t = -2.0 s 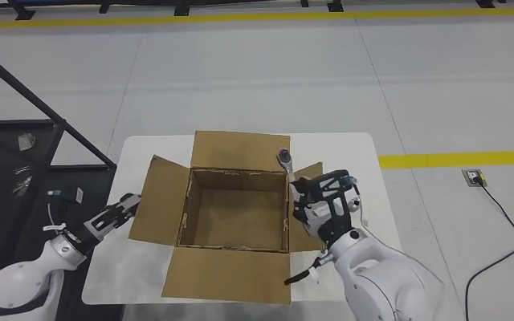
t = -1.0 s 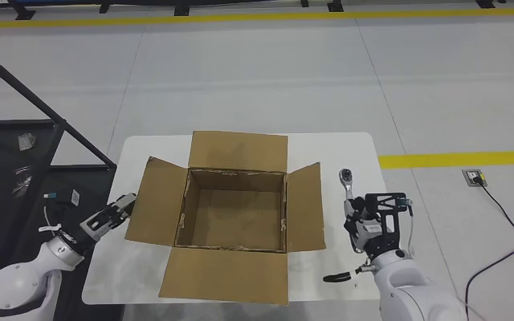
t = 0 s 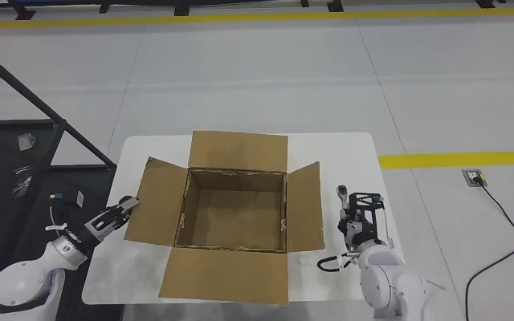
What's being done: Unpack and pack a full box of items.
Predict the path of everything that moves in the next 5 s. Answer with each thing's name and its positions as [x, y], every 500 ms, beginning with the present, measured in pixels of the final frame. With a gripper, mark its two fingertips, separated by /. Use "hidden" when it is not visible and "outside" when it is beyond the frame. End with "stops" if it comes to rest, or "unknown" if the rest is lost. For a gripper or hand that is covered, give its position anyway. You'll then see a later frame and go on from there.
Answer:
cardboard box: [230, 214] [228, 214] [228, 214] [225, 213] [220, 211] stops
ratchet wrench with green handle: [347, 219] [345, 220] [342, 221] hidden hidden hidden [337, 226] stops
robot's left gripper: [138, 200]/[138, 197] [137, 203]/[136, 198] [140, 213]/[140, 201] [144, 206]/[145, 201] [133, 201]/[133, 201] [131, 203]/[131, 203] [129, 211]/[128, 199] [128, 212]/[127, 199] [127, 210]/[124, 198] [133, 213]/[132, 203] [134, 213]/[132, 203]
robot's right gripper: [342, 211]/[345, 211] [342, 211]/[345, 211] [337, 211]/[340, 211] [336, 214]/[339, 214] [348, 212]/[351, 213] [347, 214]/[349, 214] [337, 218]/[340, 218] [330, 216]/[343, 218] [324, 201]/[355, 206] [311, 198]/[354, 198] [304, 204]/[343, 197]

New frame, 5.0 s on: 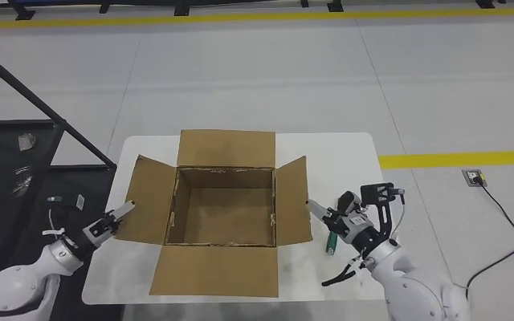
robot's left gripper: [134, 213]/[132, 203] [114, 214]/[103, 207] [125, 231]/[117, 236] [132, 222]/[138, 228] [135, 214]/[143, 217] [130, 214]/[134, 219] [112, 211]/[103, 216] [109, 212]/[99, 215] stops
robot's right gripper: [304, 204]/[343, 197] [289, 220]/[329, 206] [289, 257]/[326, 235] [276, 241]/[314, 226] [273, 223]/[311, 215] [303, 207]/[343, 204] [329, 229]/[377, 232] [324, 228]/[372, 229] [316, 217]/[357, 219] [327, 217]/[346, 219] [327, 219]/[344, 222]

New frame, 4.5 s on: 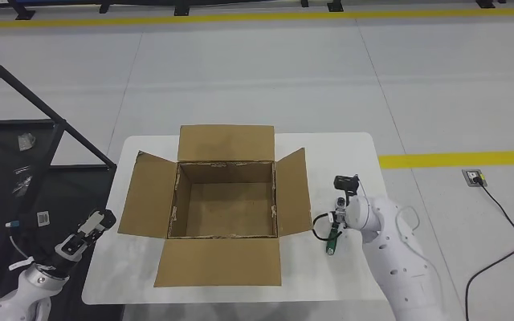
ratchet wrench with green handle: [336, 226] [338, 218] [341, 211] [332, 190] [275, 167] hidden hidden hidden hidden hidden hidden
robot's right gripper: [327, 217]/[346, 219] [327, 219]/[344, 222] [334, 217]/[335, 217] [344, 177]/[345, 177] [260, 156]/[262, 155] [209, 179]/[210, 178] [222, 200]/[223, 199] [231, 209]/[232, 208] [235, 217]/[236, 216] [224, 221]/[242, 203] [203, 218]/[223, 195]

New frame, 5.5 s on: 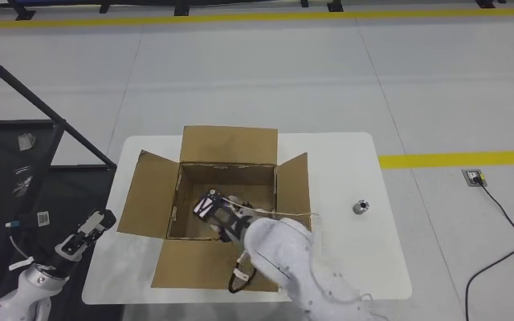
silver metal socket: [361, 207] hidden [361, 207] [360, 207] [361, 201] [353, 170] hidden hidden hidden hidden hidden
robot's left gripper: [109, 212]/[99, 215] [109, 212]/[99, 215] [109, 212]/[99, 215] [109, 212]/[99, 215] [109, 212]/[99, 215] [109, 212]/[99, 215] [109, 212]/[99, 215] [109, 212]/[99, 215] [109, 212]/[99, 215] [110, 212]/[102, 215] [134, 217]/[130, 227]
robot's right gripper: [210, 231]/[235, 199] [318, 187]/[376, 179] [342, 201]/[385, 210] [343, 205]/[376, 212] [355, 201]/[365, 204] [345, 172]/[359, 172] [247, 184]/[259, 176] [239, 208]/[248, 201] [240, 212]/[255, 203] [225, 202]/[244, 191] [206, 190]/[236, 175]

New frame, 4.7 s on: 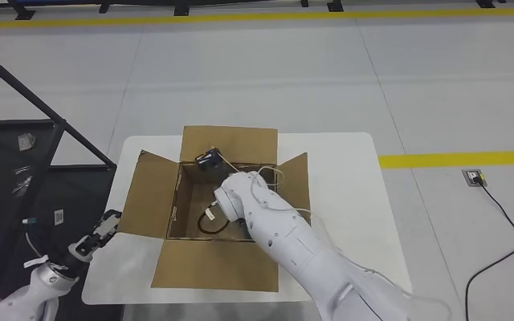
cardboard box: [222, 206] [223, 207] [224, 207] [225, 207] [224, 207] [223, 206] [223, 202] [224, 199] [228, 198] [229, 198] [224, 199]
robot's left gripper: [121, 214]/[115, 218] [149, 220]/[148, 233] [180, 222]/[187, 238] [188, 221]/[200, 232] [157, 209]/[162, 217] [154, 263]/[150, 268] [158, 264]/[134, 265] [159, 248]/[131, 247] [172, 232]/[150, 223] [175, 228]/[162, 218] [168, 219]/[155, 206]
robot's right gripper: [214, 192]/[234, 181] [213, 202]/[261, 178] [241, 185]/[292, 171] [298, 185]/[336, 188] [251, 216]/[280, 192] [216, 209]/[244, 188] [213, 210]/[240, 192] [218, 205]/[245, 188] [263, 202]/[286, 185] [275, 206]/[294, 199] [260, 227]/[280, 209]

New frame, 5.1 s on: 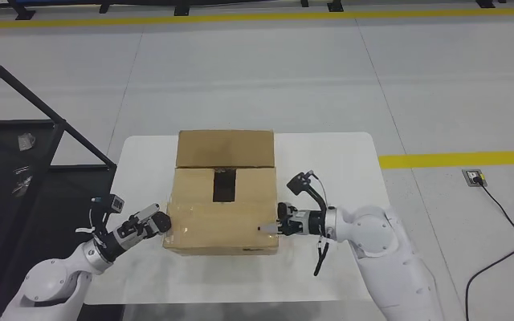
cardboard box: [223, 199] [220, 200] [220, 200] [220, 200] [220, 200] [220, 200] [220, 200] [220, 202] [218, 210] stops
robot's left gripper: [168, 218]/[155, 205] [171, 220]/[158, 207] [172, 220]/[160, 207] [172, 222]/[159, 209] [172, 224]/[160, 211] [174, 223]/[164, 210] [174, 224]/[163, 210] [173, 225]/[163, 211] [179, 226]/[169, 212] [178, 221]/[168, 207] [118, 199]/[86, 185]
robot's right gripper: [258, 230]/[278, 211] [263, 209]/[288, 200] [264, 190]/[291, 184] [258, 150]/[288, 151] [253, 145]/[277, 150] [268, 148]/[280, 150] [248, 149]/[272, 154] [259, 153]/[268, 152] [256, 173]/[258, 173] [259, 194]/[260, 200] [262, 193]/[263, 202]

